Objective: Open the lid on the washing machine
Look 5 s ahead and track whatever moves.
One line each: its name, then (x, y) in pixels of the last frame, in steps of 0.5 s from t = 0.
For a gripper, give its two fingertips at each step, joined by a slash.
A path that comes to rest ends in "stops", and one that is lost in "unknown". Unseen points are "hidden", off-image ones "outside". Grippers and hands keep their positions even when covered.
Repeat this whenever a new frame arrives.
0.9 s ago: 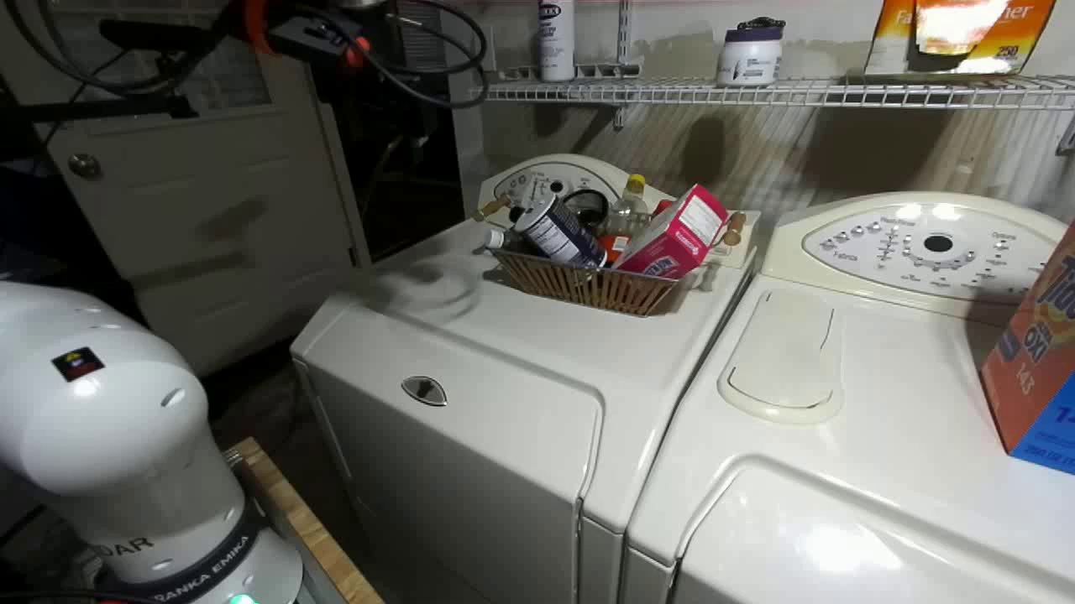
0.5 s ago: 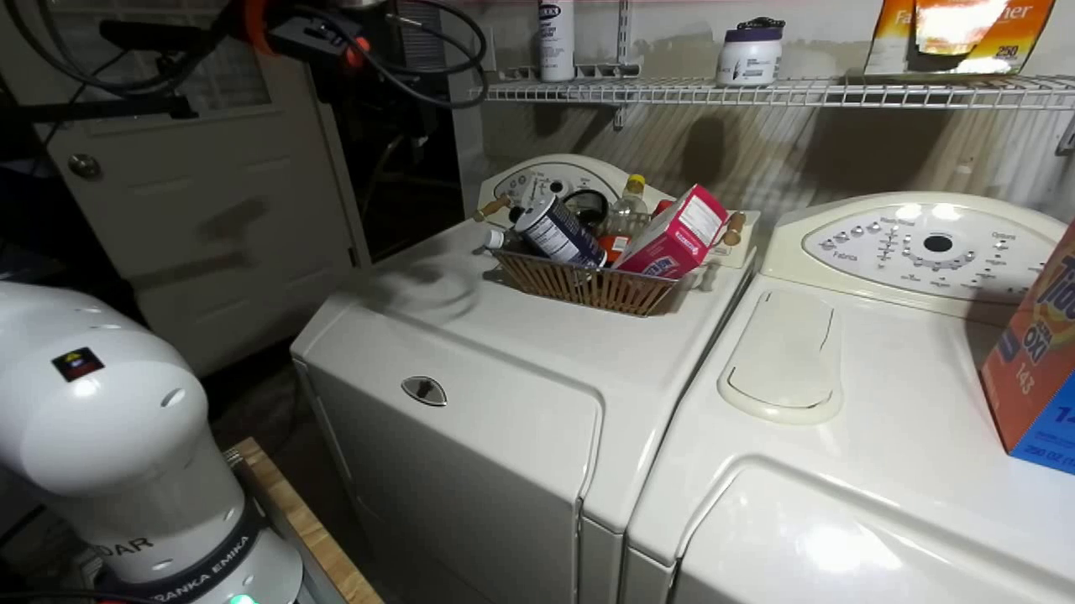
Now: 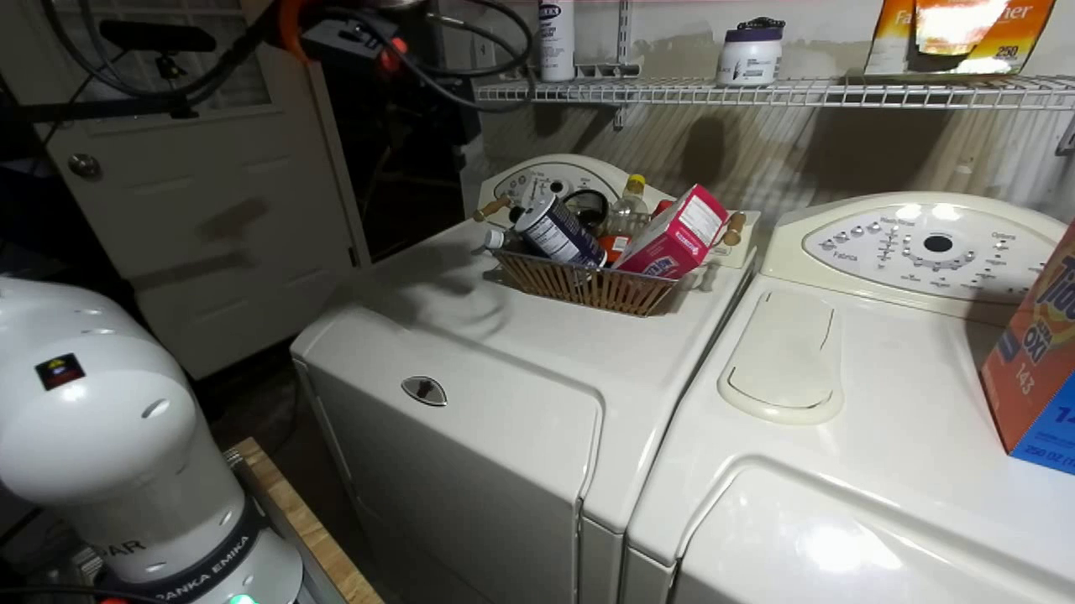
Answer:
gripper: (456, 168)/(400, 148) (592, 195)/(522, 186) (693, 258)/(612, 250) (707, 267)/(628, 252) (775, 320)/(697, 285) (865, 361)/(778, 321) (850, 374)/(770, 330) (838, 389)/(769, 341) (844, 393)/(778, 345) (835, 399)/(773, 350) (826, 394)/(767, 345)

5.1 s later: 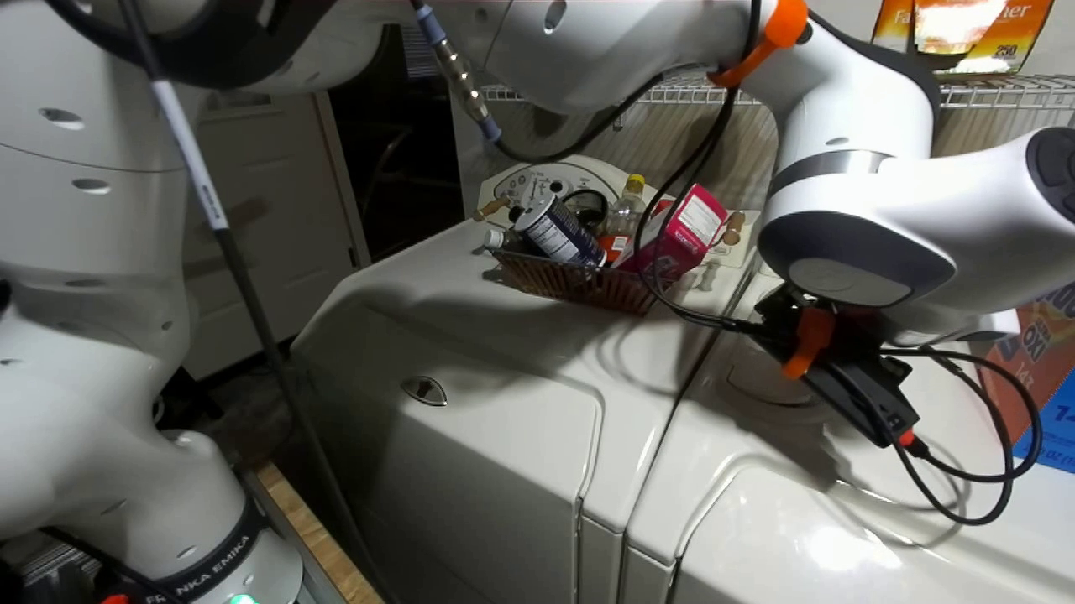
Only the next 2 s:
cream detergent dispenser lid: (781, 347) (759, 329) (729, 320) (702, 324) (702, 324)
gripper: (825, 387)/(766, 338) (800, 330)/(743, 283) (755, 296)/(699, 251) (713, 309)/(661, 262) (758, 306)/(694, 264)

